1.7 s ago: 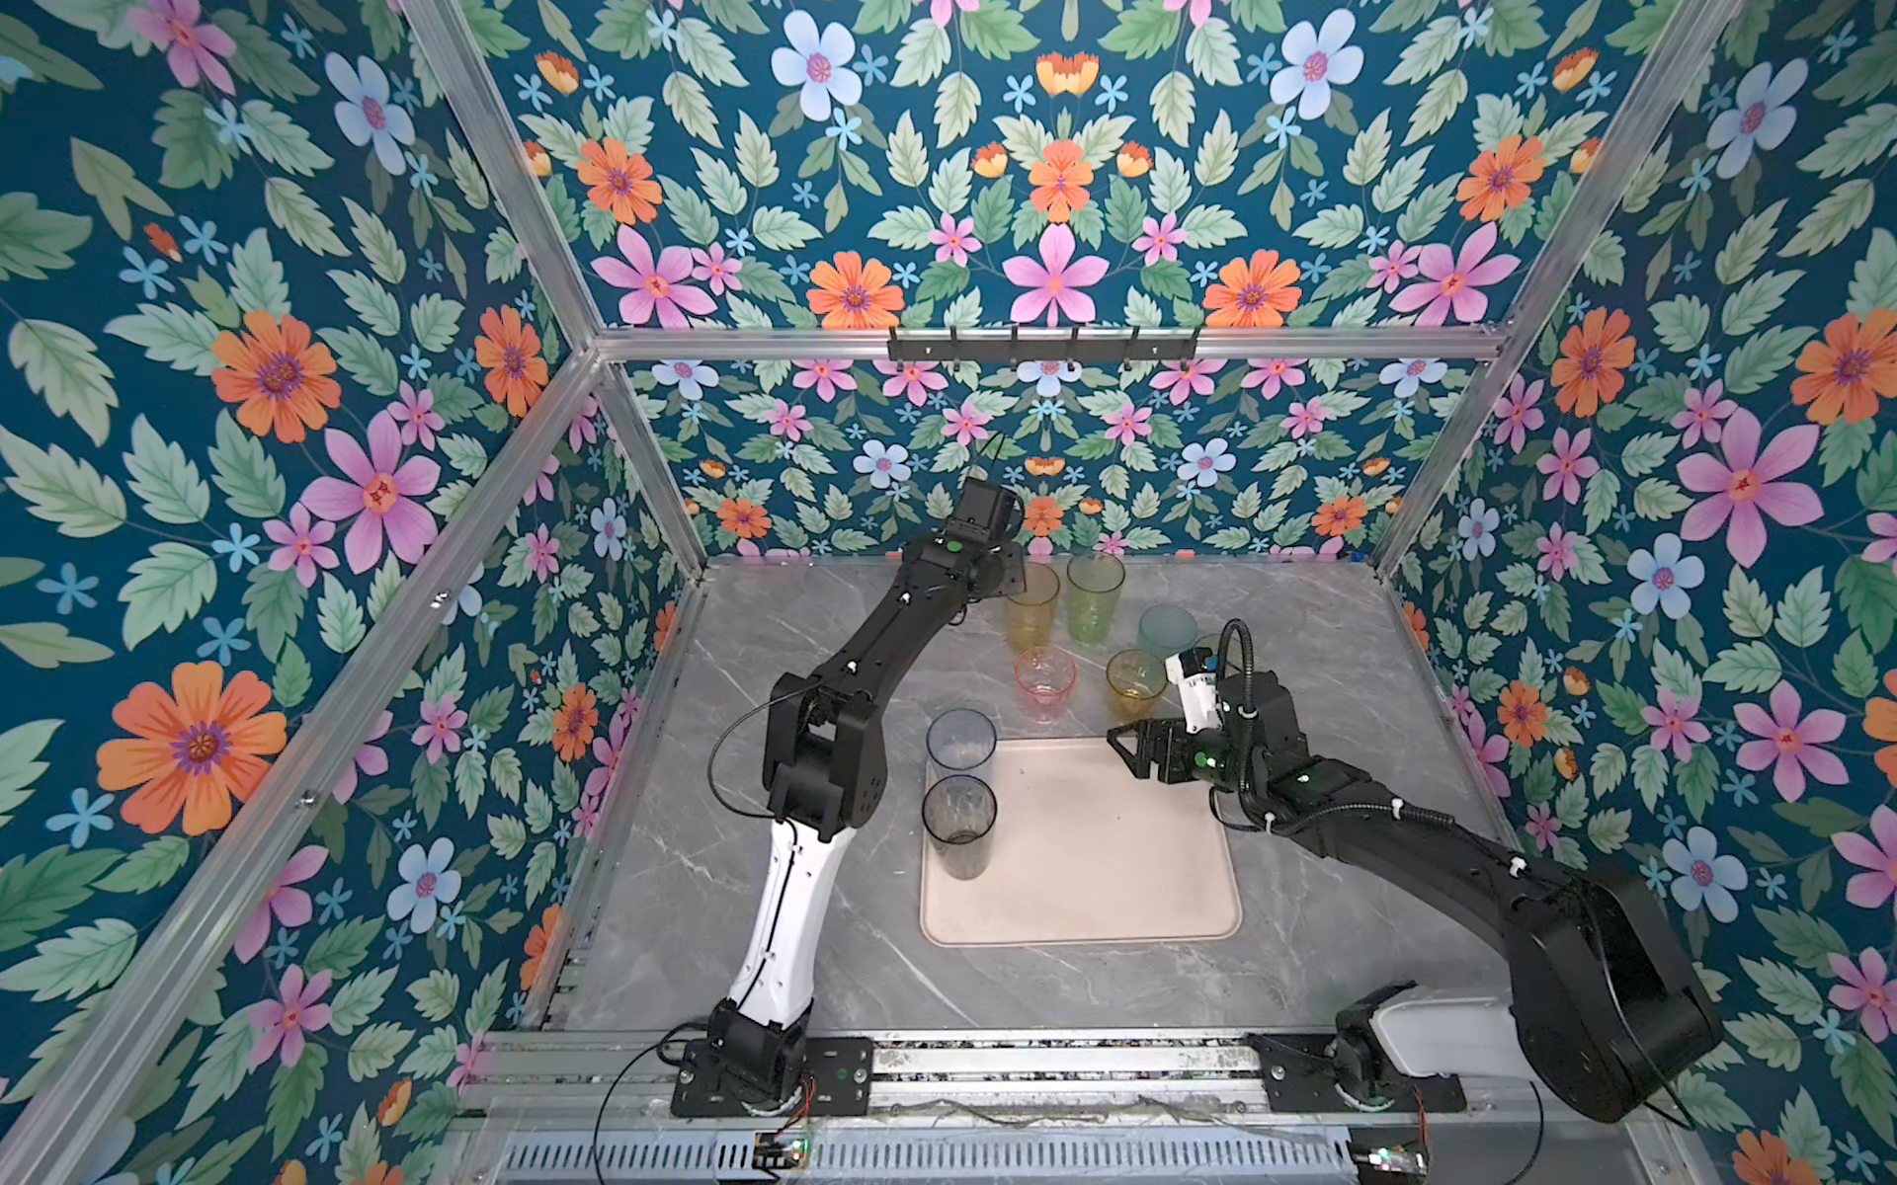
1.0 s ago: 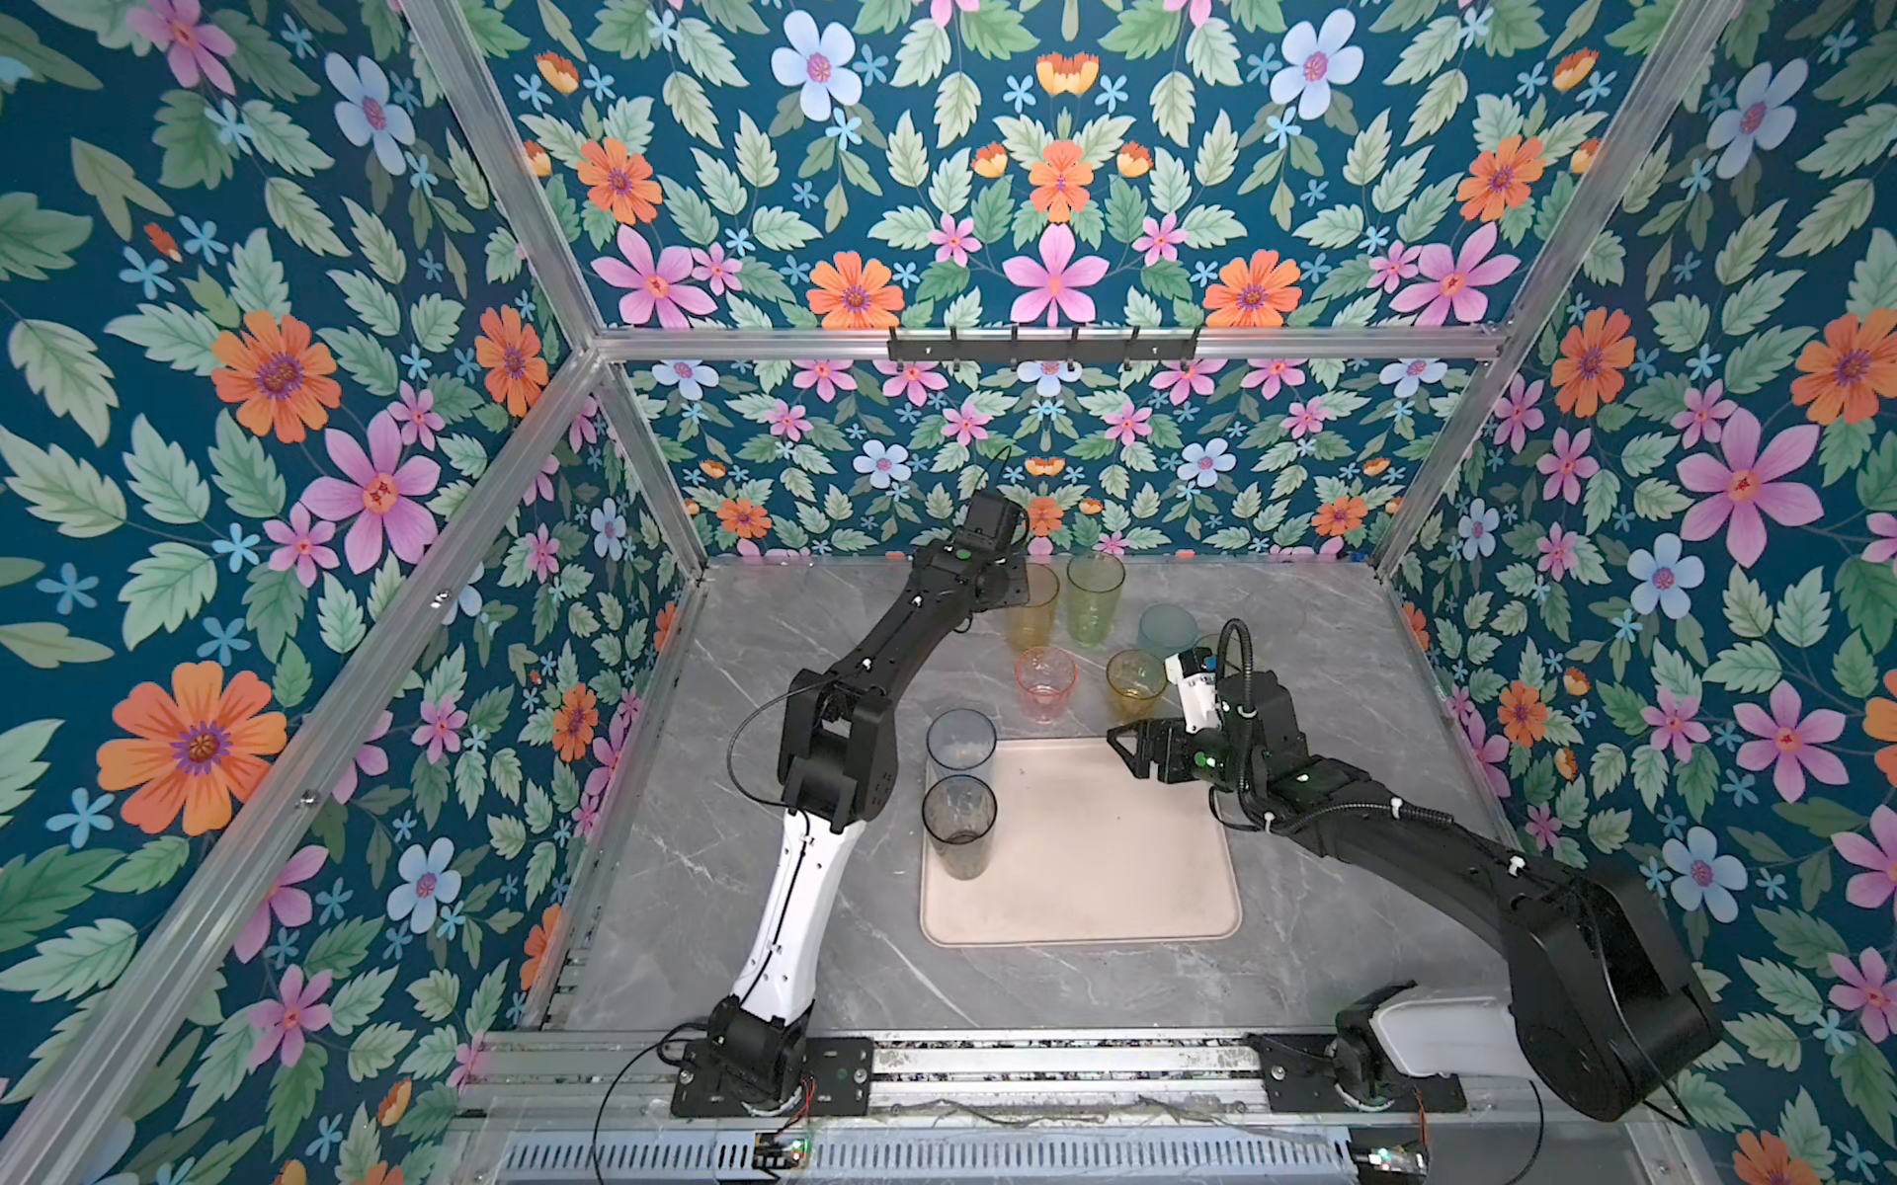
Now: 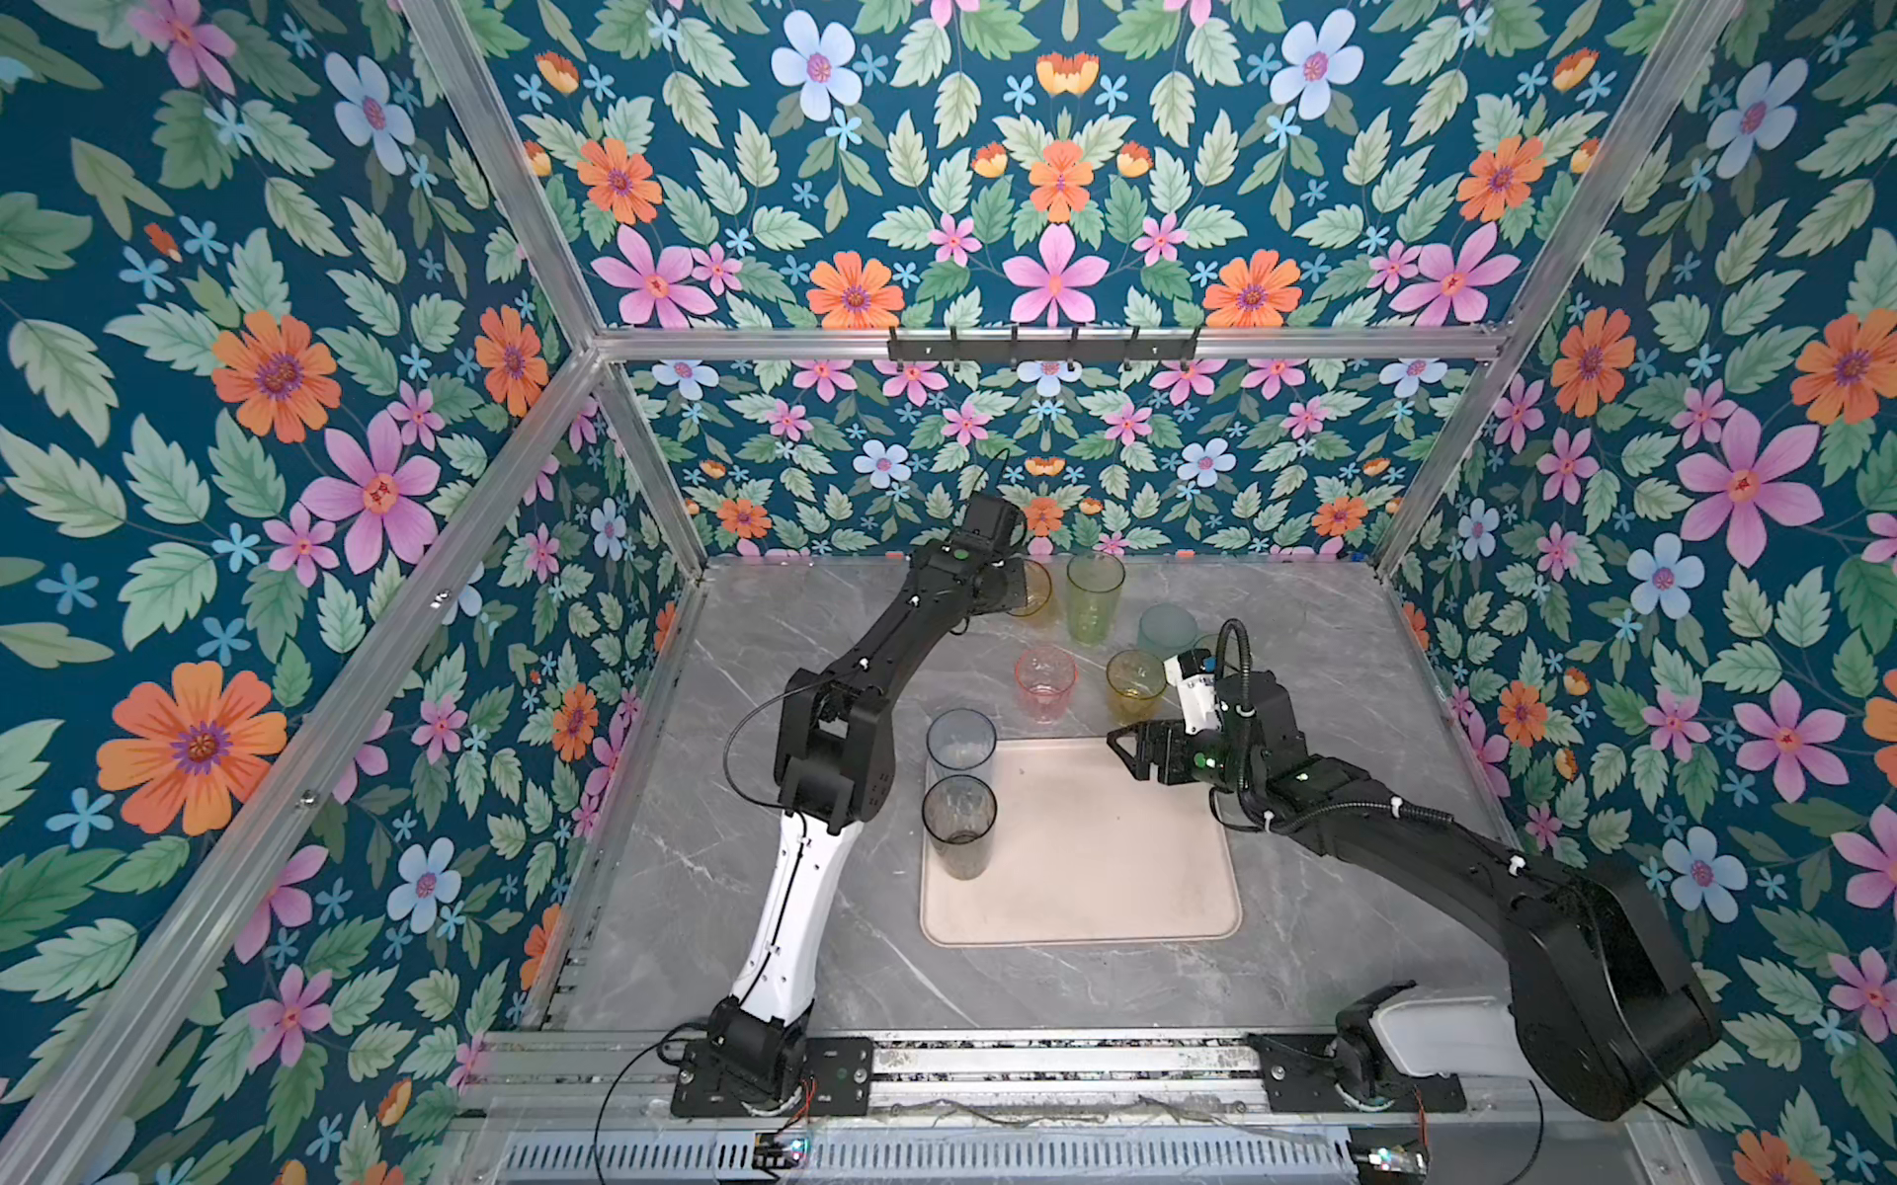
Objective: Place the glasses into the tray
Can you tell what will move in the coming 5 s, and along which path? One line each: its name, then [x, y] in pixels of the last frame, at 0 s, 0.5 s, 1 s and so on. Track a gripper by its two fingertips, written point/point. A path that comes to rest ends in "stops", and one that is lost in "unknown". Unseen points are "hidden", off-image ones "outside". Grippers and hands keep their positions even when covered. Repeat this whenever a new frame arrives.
tall amber glass: [1026, 592] [997, 581] [949, 588] [894, 620] [855, 702] [848, 778] [863, 844] [886, 874] [916, 886] [943, 895] [955, 892]
left gripper: [1005, 607]/[1020, 607] [976, 596]/[991, 596] [933, 602]/[947, 602] [881, 632]/[896, 632] [844, 714]/[861, 714] [831, 790]/[849, 790] [845, 853]/[863, 853] [865, 886]/[883, 886] [892, 898]/[910, 898] [922, 904]/[940, 904] [934, 901]/[952, 901]

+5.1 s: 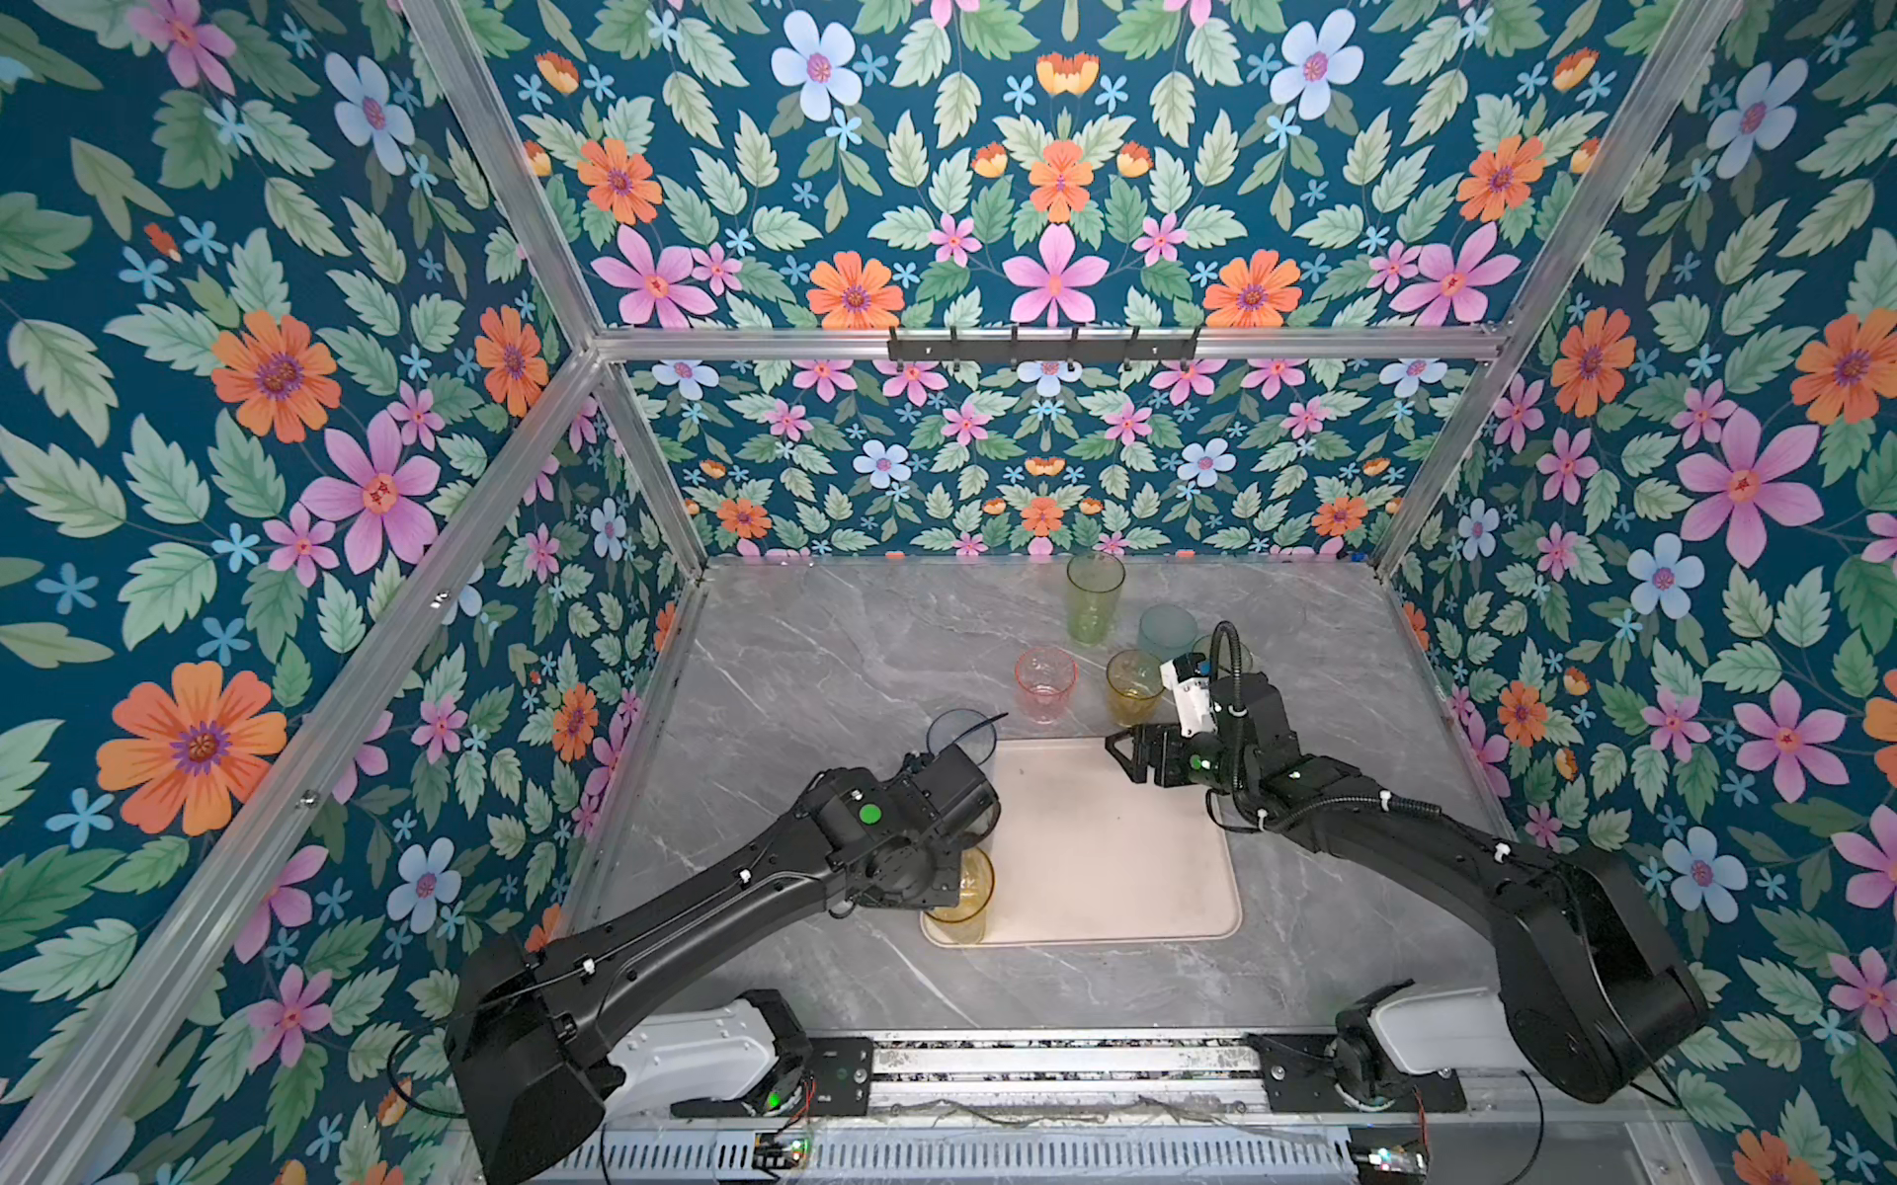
left gripper: [937, 901]/[954, 901] [937, 901]/[954, 901] [939, 901]/[957, 901] [940, 898]/[957, 898] [940, 891]/[958, 891] [943, 886]/[961, 886] [945, 883]/[966, 883] [936, 885]/[963, 885] [930, 868]/[963, 872] [918, 844]/[957, 851] [893, 805]/[930, 813]
right gripper: [1109, 741]/[1135, 779] [1109, 741]/[1135, 779] [1109, 741]/[1135, 779] [1109, 741]/[1135, 779] [1109, 741]/[1135, 779] [1109, 741]/[1135, 779] [1109, 741]/[1135, 779] [1109, 740]/[1135, 779] [1109, 737]/[1135, 776] [1110, 727]/[1137, 767] [1114, 692]/[1138, 734]

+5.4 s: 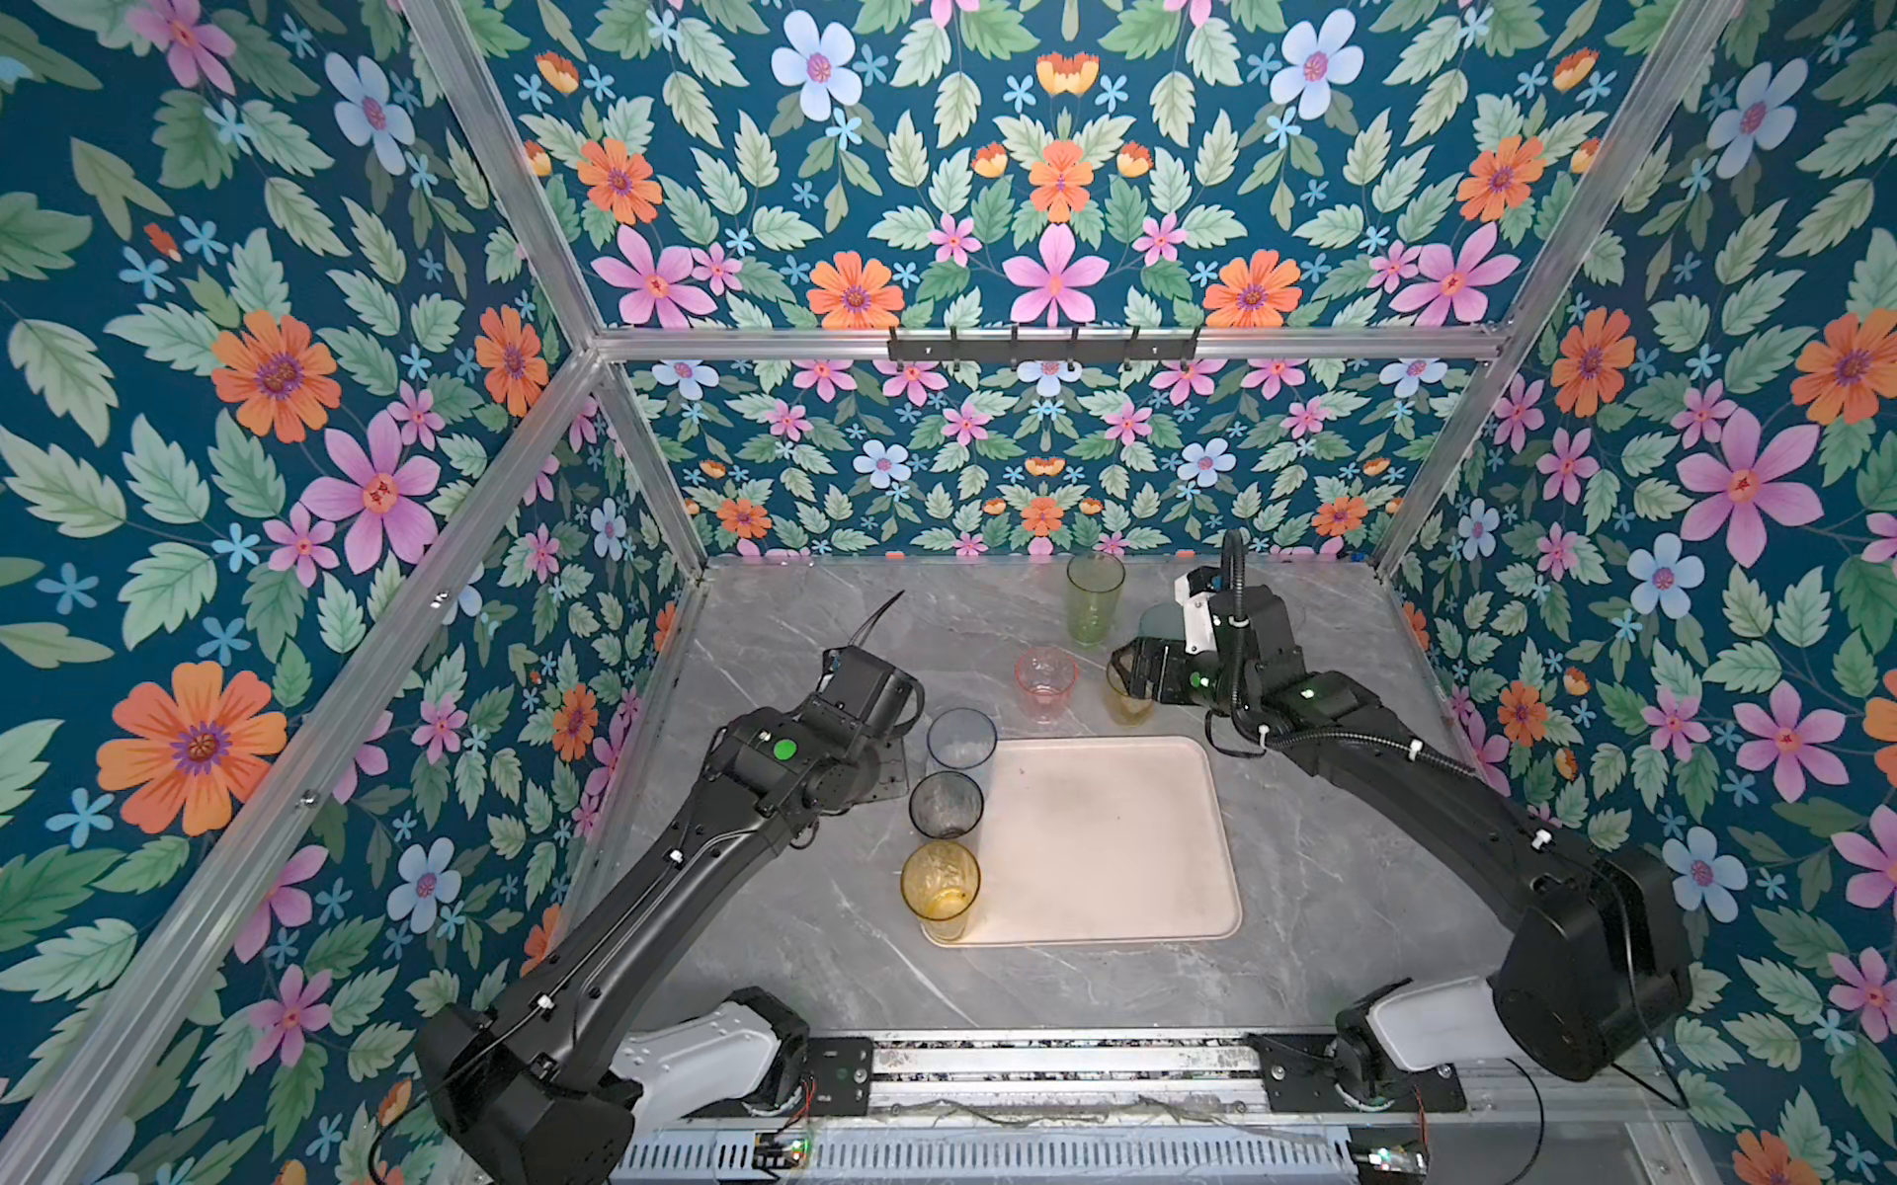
tall green glass: [1094, 598] [1094, 598] [1094, 598] [1094, 598] [1094, 598] [1094, 598] [1088, 598] [1088, 572] [1114, 560] [1110, 633] [1106, 706]
right gripper: [1111, 655]/[1129, 693] [1103, 619]/[1111, 652] [1099, 604]/[1115, 627] [1096, 590]/[1118, 602] [1096, 583]/[1120, 589] [1099, 586]/[1118, 592] [1100, 587]/[1115, 592] [1111, 566]/[1120, 578] [1141, 557]/[1147, 569] [1134, 629]/[1140, 642] [1127, 700]/[1133, 715]

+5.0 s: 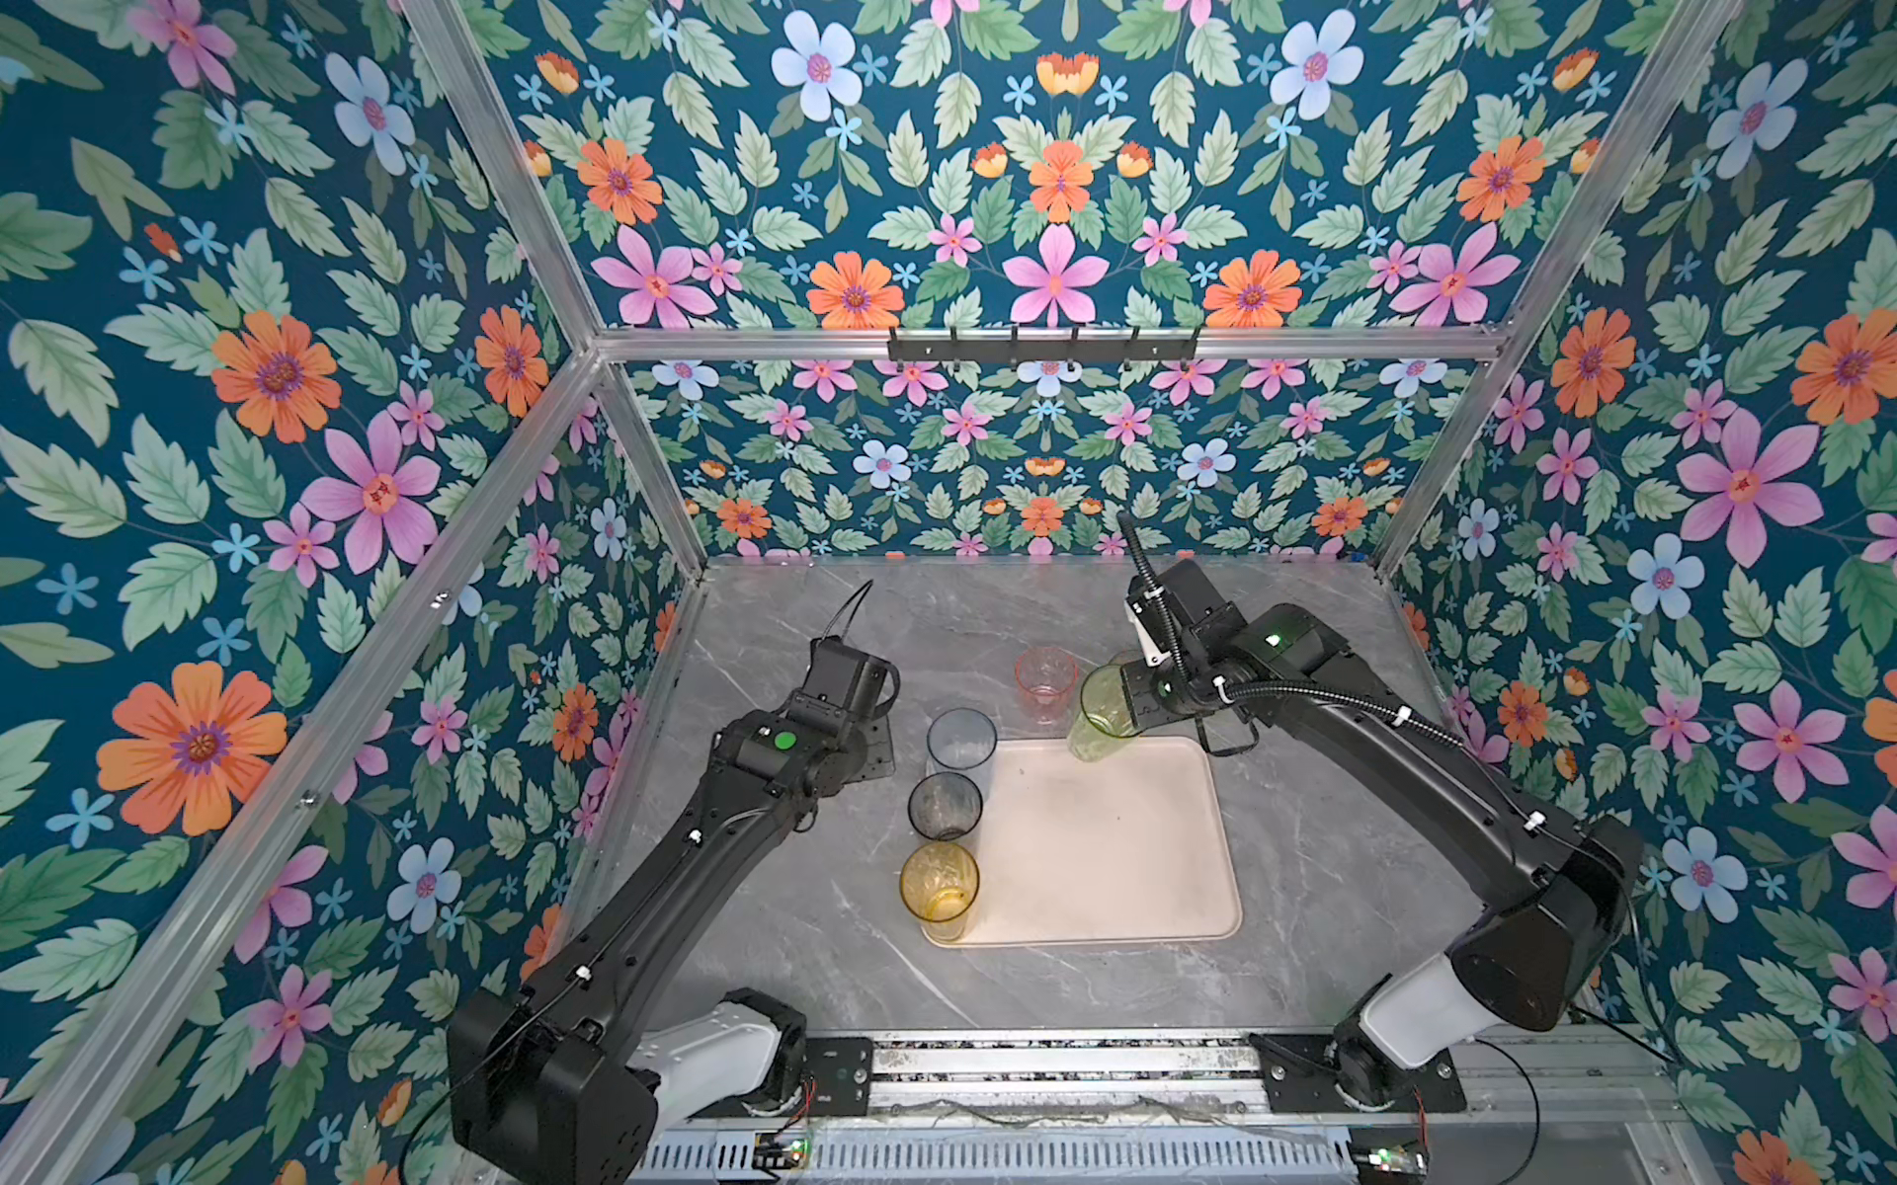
tall green glass: [1106, 711] [1082, 741] [1064, 747] stops
left gripper: [857, 773]/[889, 770] [857, 773]/[889, 770] [857, 773]/[889, 770] [857, 776]/[889, 773] [860, 779]/[892, 776] [860, 781]/[892, 778] [858, 782]/[891, 779] [854, 780]/[887, 777] [841, 746]/[873, 740] [844, 712]/[877, 704] [837, 711]/[870, 702]
right gripper: [1126, 705]/[1132, 720] [1097, 732]/[1103, 747] [1079, 741]/[1085, 755] [1076, 735]/[1082, 750] [1073, 732]/[1079, 747] [1069, 727]/[1081, 742] [1065, 710]/[1079, 728] [1073, 680]/[1085, 703] [1127, 629]/[1137, 653] [1161, 602]/[1178, 618] [1162, 598]/[1185, 611]

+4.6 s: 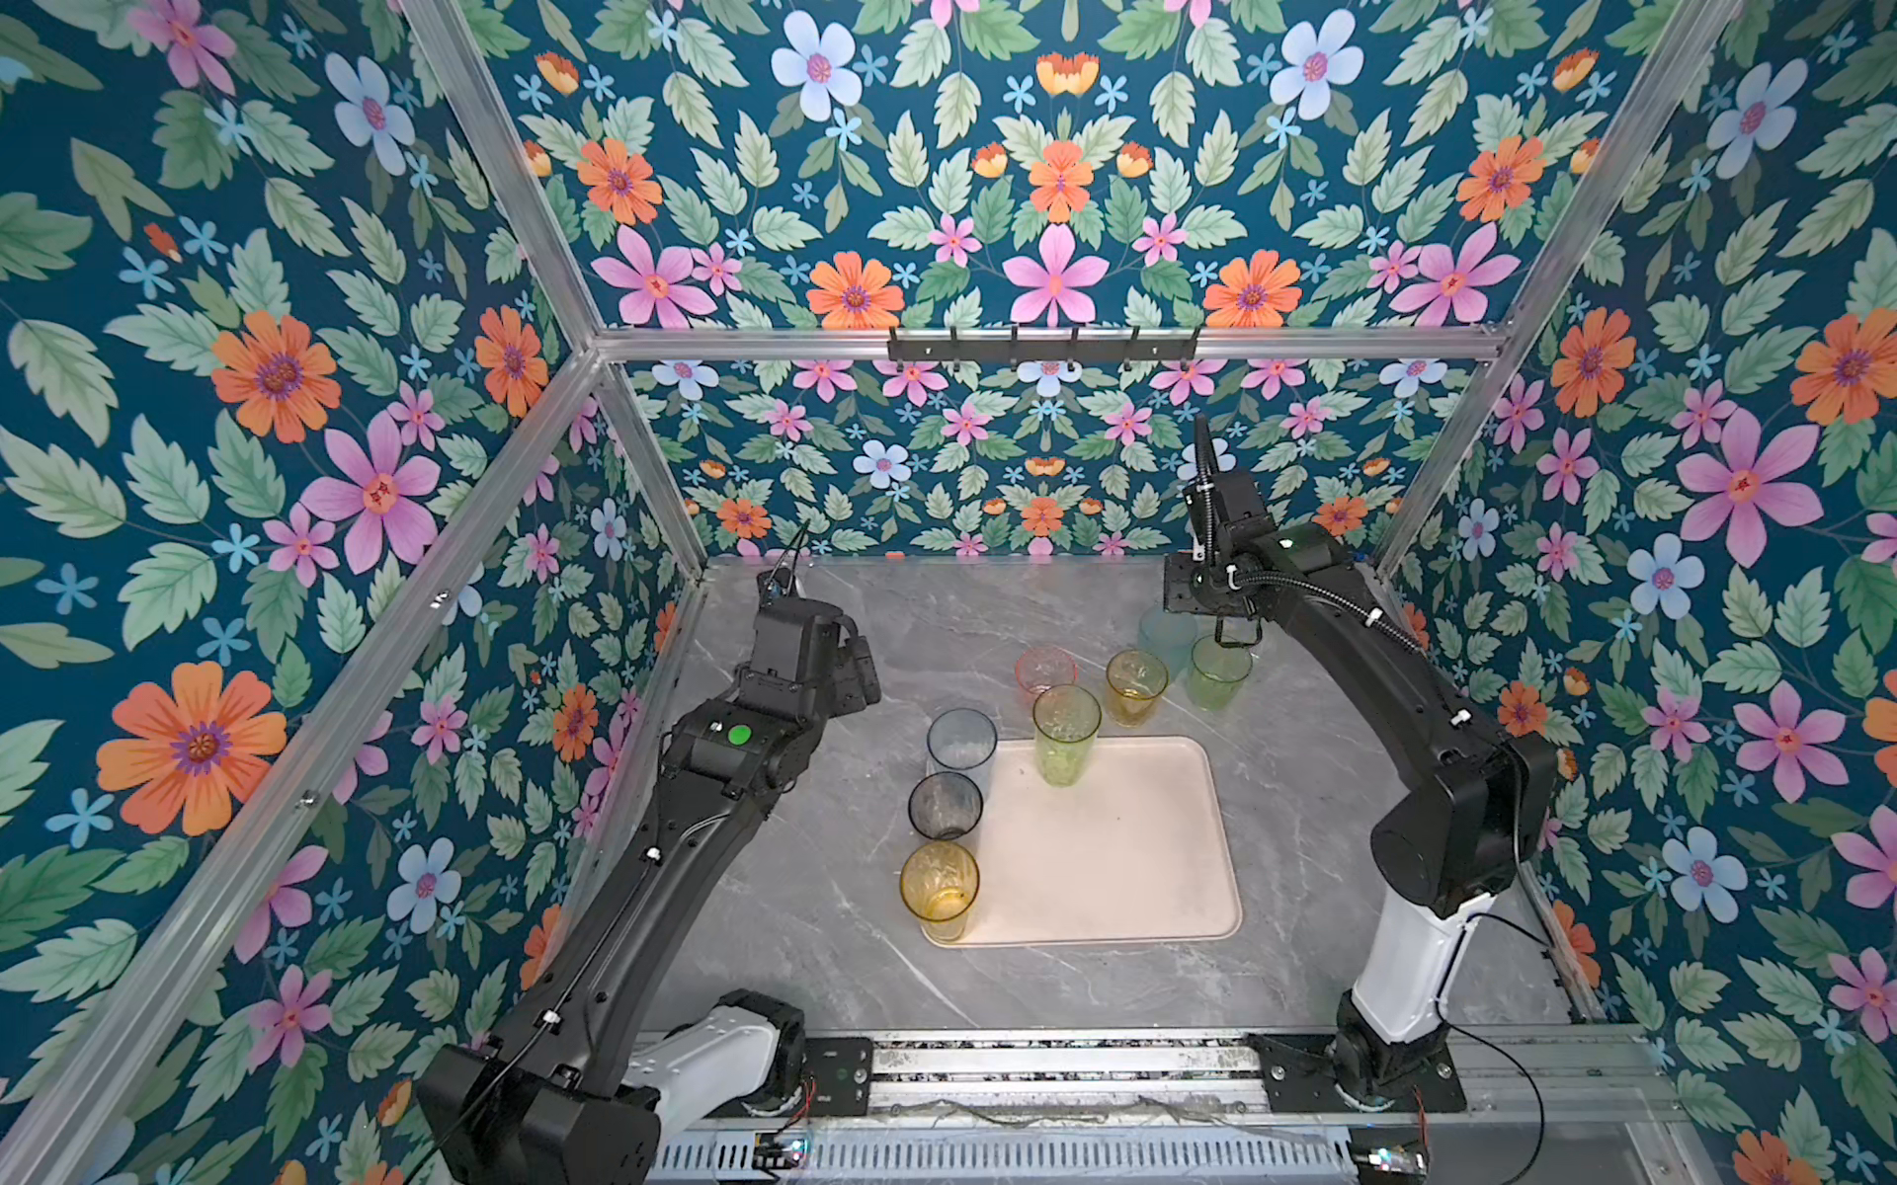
frosted teal glass: [1165, 643] [1165, 643] [1165, 643] [1165, 643] [1165, 643] [1165, 643] [1161, 626] [1170, 603] [1185, 624] [1197, 699] [1192, 761]
right gripper: [1165, 598]/[1183, 613] [1162, 598]/[1186, 610] [1157, 608]/[1183, 618] [1159, 617]/[1184, 624] [1162, 625]/[1186, 631] [1162, 622]/[1180, 628] [1164, 612]/[1180, 620] [1181, 590]/[1192, 601] [1201, 609]/[1209, 621] [1215, 681]/[1221, 696] [1215, 755]/[1221, 770]

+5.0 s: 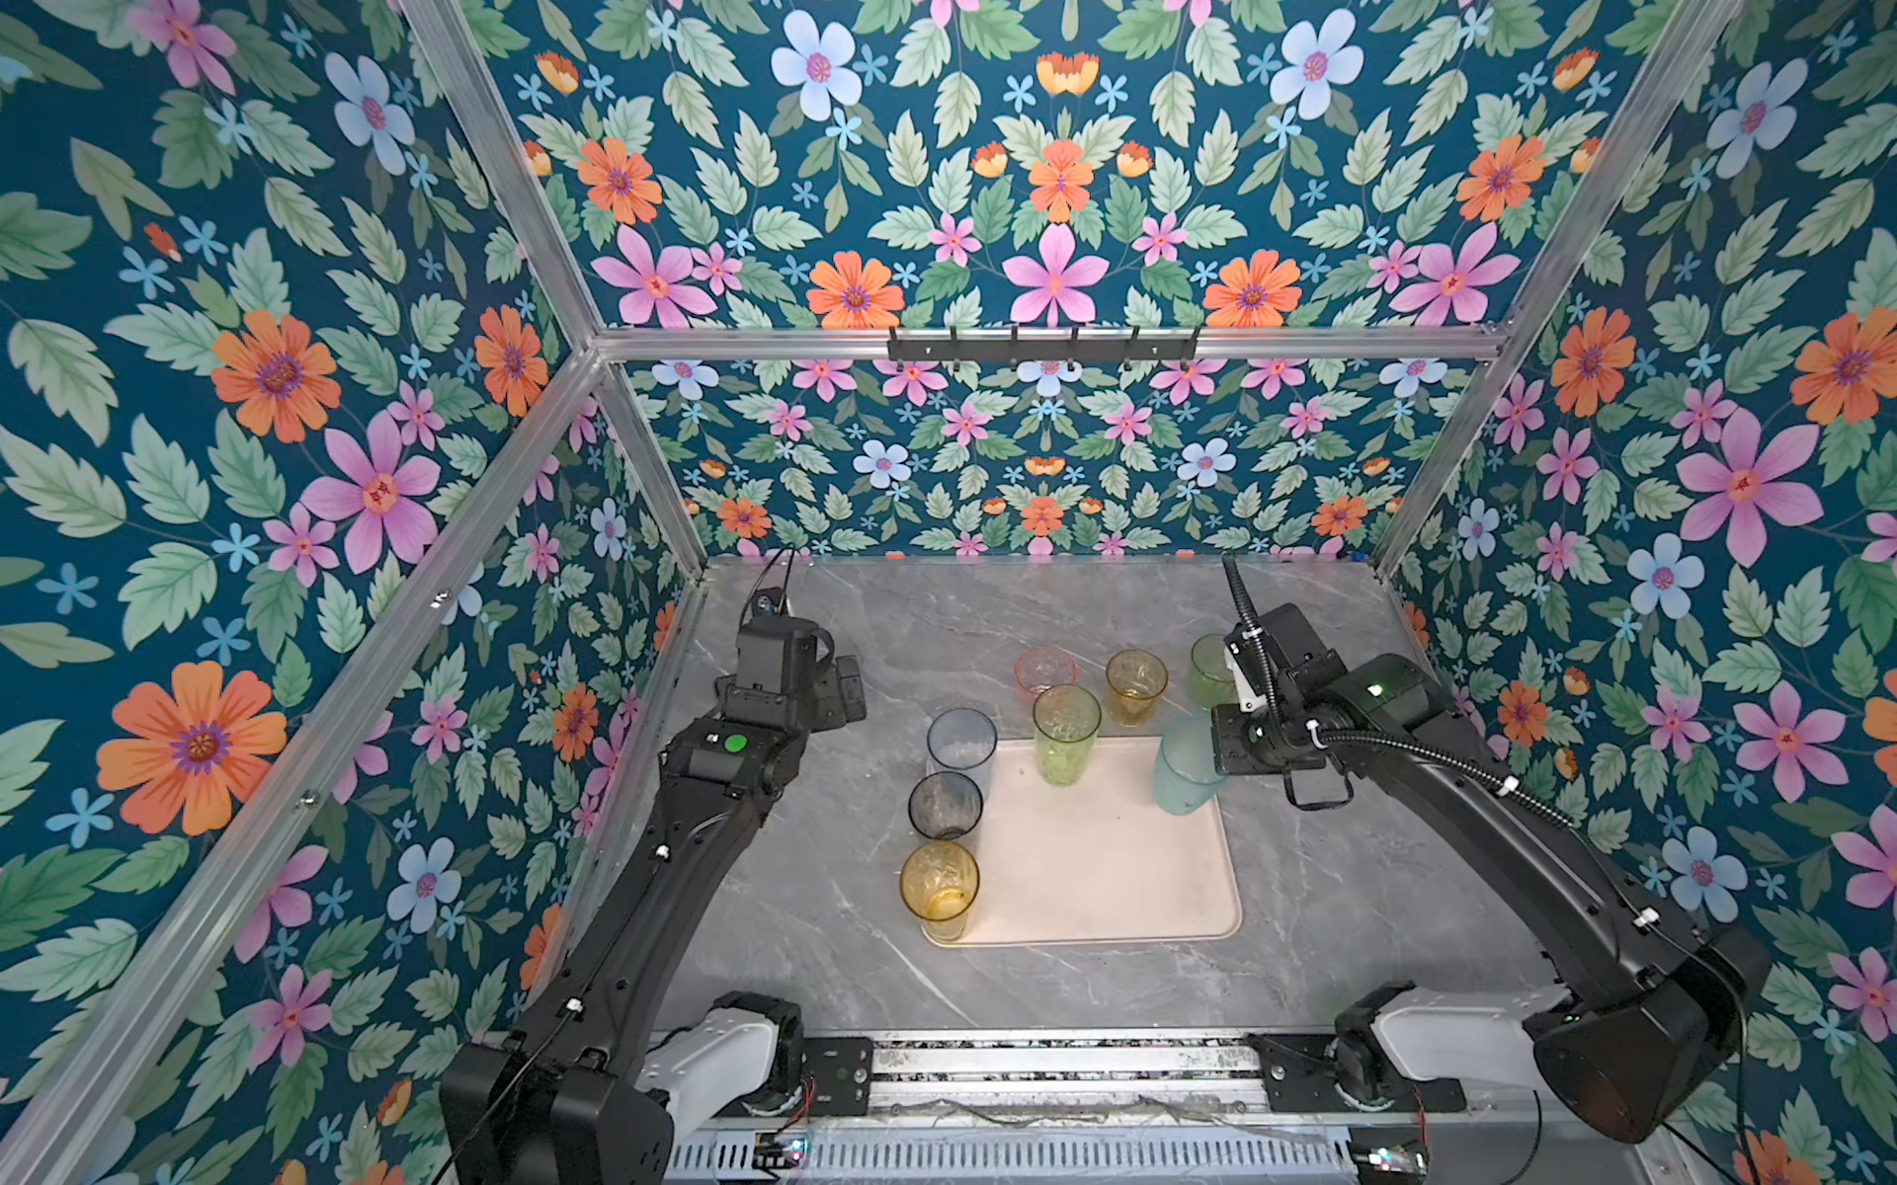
frosted teal glass: [1192, 761] [1138, 785] [1101, 802] [1080, 812] stops
right gripper: [1215, 755]/[1221, 770] [1165, 785]/[1171, 800] [1124, 802]/[1130, 817] [1101, 812]/[1107, 827] [1092, 811]/[1099, 826] [1085, 809]/[1094, 824] [1082, 800]/[1094, 821] [1088, 764]/[1100, 791] [1143, 665]/[1151, 692] [1206, 609]/[1217, 630] [1269, 597]/[1289, 614]

